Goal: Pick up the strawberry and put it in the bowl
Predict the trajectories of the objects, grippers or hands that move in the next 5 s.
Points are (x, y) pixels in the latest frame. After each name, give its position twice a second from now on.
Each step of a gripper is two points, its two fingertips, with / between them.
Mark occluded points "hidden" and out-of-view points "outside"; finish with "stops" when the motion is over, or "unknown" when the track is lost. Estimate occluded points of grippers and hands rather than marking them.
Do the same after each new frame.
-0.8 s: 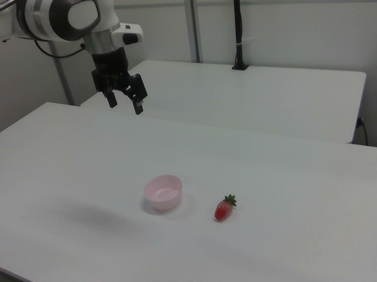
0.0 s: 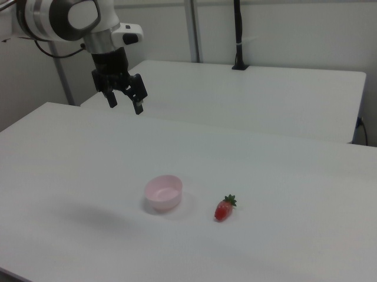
red strawberry: (224, 209) (224, 209) (224, 209) (224, 209) (224, 209) (224, 209) (217, 204) (193, 188) (170, 175) (161, 184) (162, 192)
gripper: (140, 112)/(116, 107) (142, 113)/(118, 107) (186, 143)/(155, 141) (235, 191)/(206, 186) (240, 212)/(213, 206) (237, 216)/(219, 211) (232, 214)/(220, 210) (218, 193)/(206, 190) (178, 180)/(167, 177) (169, 187)/(157, 184) (174, 172)/(152, 165)

